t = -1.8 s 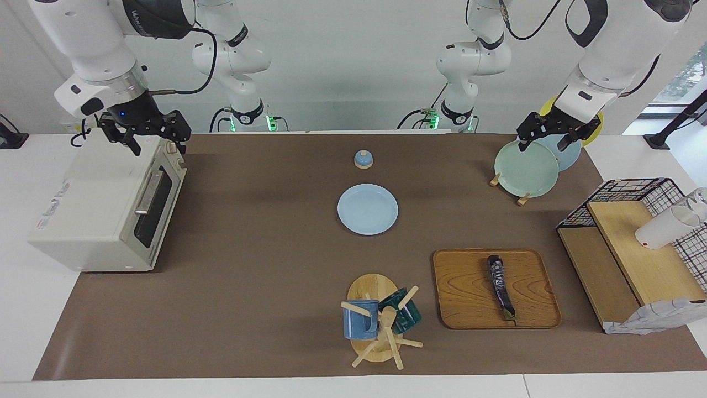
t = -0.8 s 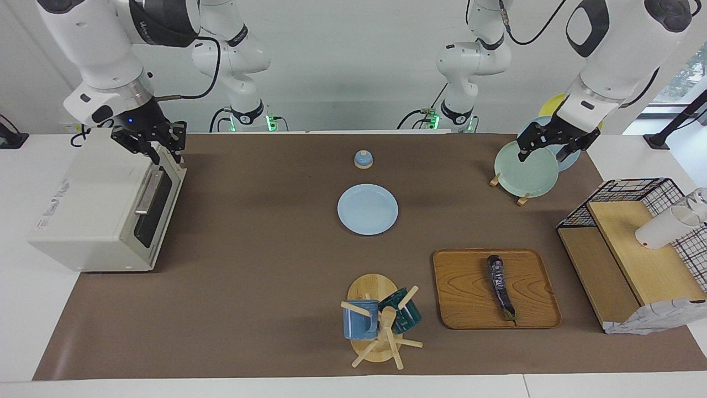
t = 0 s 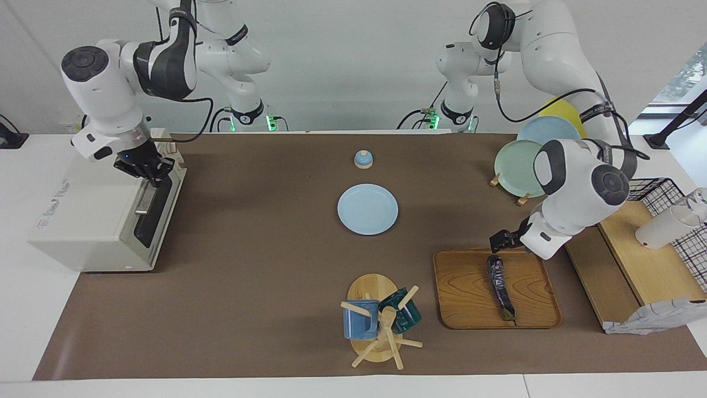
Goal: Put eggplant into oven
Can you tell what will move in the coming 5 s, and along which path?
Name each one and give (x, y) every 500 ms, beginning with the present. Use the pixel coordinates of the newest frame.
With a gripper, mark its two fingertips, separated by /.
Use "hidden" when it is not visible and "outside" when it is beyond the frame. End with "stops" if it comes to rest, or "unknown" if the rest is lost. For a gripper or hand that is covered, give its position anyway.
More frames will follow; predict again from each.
dark purple eggplant: (500, 286) (500, 286) (501, 287) (505, 287) (501, 279) (477, 242) (399, 207) (376, 205) (369, 206) stops
oven door with glass window: (155, 207) (155, 207) (155, 207) (155, 207) (155, 207) (155, 207) (158, 207) (170, 210) (183, 217) (192, 223) (192, 223)
robot's left gripper: (496, 252)/(528, 252) (488, 271)/(519, 270) (485, 271)/(512, 271) (491, 270)/(507, 270) (492, 266)/(506, 266) (460, 215)/(474, 216) (386, 190)/(400, 191) (363, 193)/(376, 195) (359, 192)/(373, 194) (369, 187)/(398, 192) (456, 182)/(489, 189)
robot's right gripper: (159, 188)/(159, 188) (162, 188)/(162, 188) (166, 190)/(167, 190) (177, 194)/(177, 194) (156, 185)/(157, 185) (158, 189)/(158, 189) (166, 191)/(167, 191) (198, 201)/(198, 201) (220, 217)/(221, 217) (228, 227)/(229, 227) (229, 229)/(229, 229)

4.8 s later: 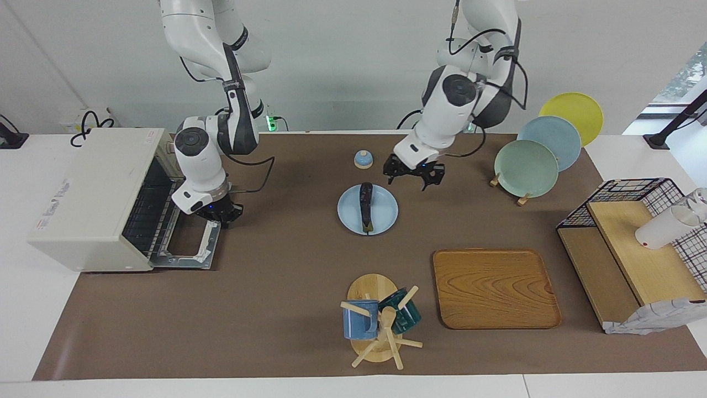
dark purple eggplant: (366, 207) (366, 207) (366, 207) (366, 207) (366, 207) (366, 207) (366, 207) (366, 207) (366, 207) (364, 203) (347, 202)
light blue plate: (368, 209) (368, 209) (368, 209) (368, 209) (368, 209) (368, 209) (368, 209) (368, 209) (368, 209) (365, 206) (348, 206)
robot's left gripper: (411, 183)/(442, 189) (490, 183)/(523, 188) (517, 159)/(554, 161) (519, 146)/(556, 147) (517, 149)/(553, 150) (522, 146)/(560, 147) (521, 149)/(558, 150) (525, 149)/(562, 149) stops
robot's right gripper: (228, 228)/(228, 228) (234, 227)/(235, 227) (255, 211)/(265, 211) (300, 191)/(316, 191) (370, 179)/(384, 180) (391, 198)/(405, 198) (391, 205)/(407, 204) (388, 208)/(404, 206) (390, 209)/(400, 207) (393, 204)/(394, 204) (370, 203)/(370, 203)

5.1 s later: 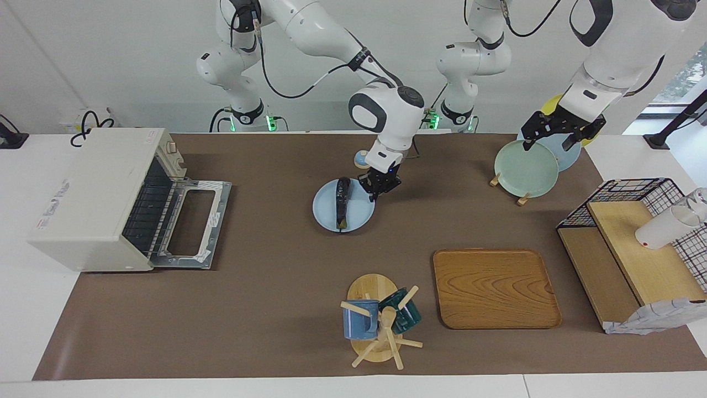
dark purple eggplant: (342, 202) (266, 209) (211, 211) (170, 207) (153, 205) (145, 208) (147, 209) (154, 209) stops
light blue plate: (344, 206) (268, 212) (213, 213) (173, 208) (158, 205) (150, 208) (152, 209) stops
robot's right gripper: (361, 204)/(362, 204) (288, 214)/(289, 214) (251, 215)/(252, 215) (208, 206)/(209, 206) (193, 202)/(194, 202) (183, 204)/(184, 204) (182, 204)/(191, 204) (212, 203)/(217, 203) (244, 223)/(244, 223) (237, 225)/(237, 225) (227, 225)/(228, 225)

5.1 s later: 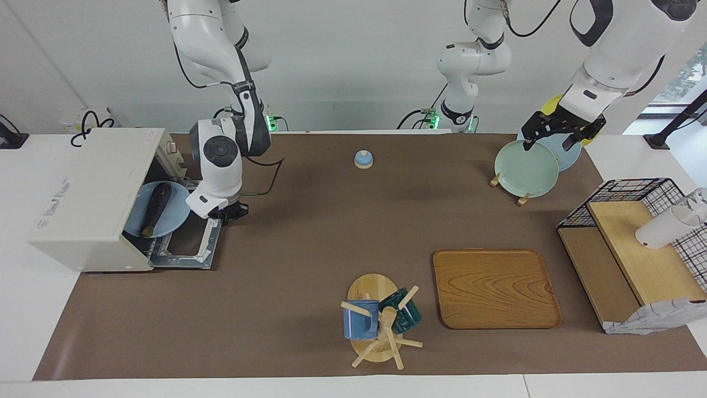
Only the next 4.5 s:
dark purple eggplant: (156, 209) (148, 207) (135, 207) hidden hidden hidden hidden hidden hidden hidden
light blue plate: (157, 209) (149, 207) (136, 207) (127, 207) stops
oven door with glass window: (192, 223) (188, 218) (169, 208) (157, 207) stops
robot's right gripper: (227, 225)/(227, 225) (220, 216)/(221, 216) (186, 199)/(186, 199) (153, 188)/(153, 188) (148, 156)/(162, 155) (151, 151)/(193, 147) (154, 153)/(195, 151) (148, 153)/(189, 152) (144, 153)/(185, 152) (140, 154)/(181, 154)

